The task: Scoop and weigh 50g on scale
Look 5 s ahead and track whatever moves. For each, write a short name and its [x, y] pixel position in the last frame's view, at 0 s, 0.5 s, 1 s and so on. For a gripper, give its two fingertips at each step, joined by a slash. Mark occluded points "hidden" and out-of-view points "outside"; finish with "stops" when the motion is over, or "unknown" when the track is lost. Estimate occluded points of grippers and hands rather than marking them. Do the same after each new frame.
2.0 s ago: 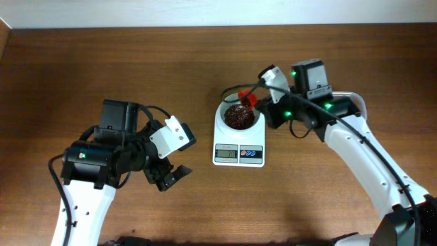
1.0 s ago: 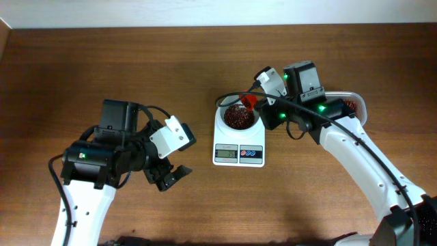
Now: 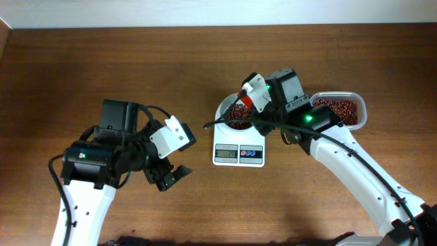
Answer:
red measuring scoop: [246, 100] hidden hidden hidden hidden [333, 114] [339, 115] [346, 113] [331, 111] [303, 108] [274, 104]
robot's right gripper: [253, 108]/[254, 108] [280, 96]/[280, 96] [345, 111]/[345, 111] [341, 115]/[341, 115] [329, 115]/[329, 115] [330, 116]/[330, 116] [343, 119]/[343, 119] [354, 117]/[354, 117] [362, 114]/[362, 114] [350, 105]/[350, 105] [288, 109]/[288, 109]

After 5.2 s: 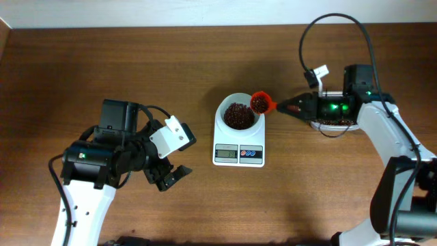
red measuring scoop: [263, 103] [252, 103] [246, 102] [246, 101] [247, 99] [247, 98] [247, 98] [247, 99] [242, 102] [249, 96] [276, 89]
robot's right gripper: [278, 107]/[278, 107] [259, 108]/[259, 108] [259, 103]/[259, 103] [257, 104]/[257, 104] [258, 103]/[258, 103] [258, 103]/[258, 103] [258, 103]/[258, 103] [257, 104]/[257, 104] [253, 106]/[253, 106] [263, 100]/[263, 100] [290, 91]/[290, 91]

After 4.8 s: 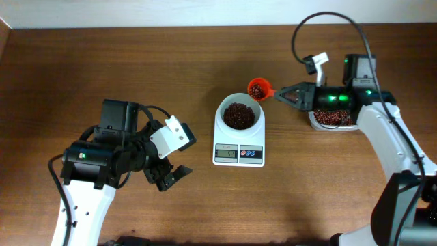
red measuring scoop: [262, 90] [297, 89] [329, 92] [348, 105] [351, 100] [307, 97] [263, 95] [246, 104] [243, 105] [240, 107] [238, 108]
robot's right gripper: [277, 95]/[277, 95] [311, 88]/[311, 88] [345, 104]/[345, 104] [361, 112]/[361, 112] [354, 108]/[354, 108] [344, 105]/[344, 105] [276, 97]/[276, 97] [253, 110]/[253, 110] [251, 112]/[252, 112] [250, 112]/[250, 112] [246, 117]/[246, 117]

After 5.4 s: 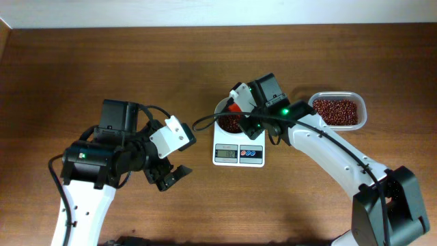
red measuring scoop: [236, 109] [240, 113] [239, 110] [240, 109] [238, 111] [242, 109] [245, 108] [244, 109] [241, 112] [246, 107] [247, 105]
robot's right gripper: [244, 118]/[244, 118] [250, 116]/[250, 116] [250, 114]/[250, 114] [253, 112]/[253, 112] [247, 116]/[247, 116] [252, 113]/[252, 113] [256, 108]/[257, 108] [252, 114]/[252, 114] [252, 114]/[252, 114] [256, 110]/[256, 110] [257, 108]/[257, 108]

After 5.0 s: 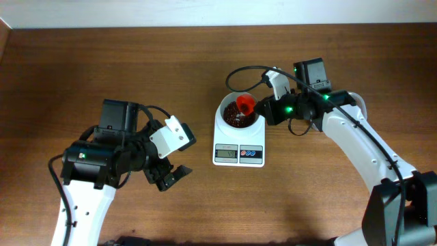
red measuring scoop: [247, 105] [252, 94] [244, 100] [246, 98] stops
robot's right gripper: [257, 108]/[257, 108] [261, 101]/[262, 100] [253, 105]/[253, 105] stops

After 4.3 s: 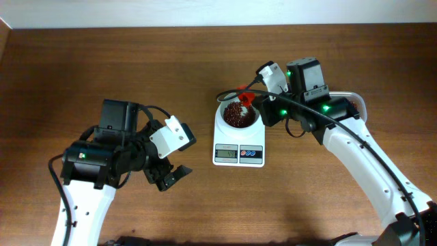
red measuring scoop: [247, 96] [246, 96] [246, 96] [246, 96] [246, 96] [246, 96] [245, 96] [243, 96] [259, 91] [299, 88] [342, 100]
robot's right gripper: [255, 102]/[255, 102] [254, 102]/[255, 102] [254, 103]/[254, 103] [254, 103]/[254, 103] [255, 102]/[255, 102] [254, 103]/[254, 102] [254, 103]/[254, 102] [253, 103]/[253, 103] [267, 97]/[267, 97] [314, 91]/[314, 91] [354, 108]/[355, 108]

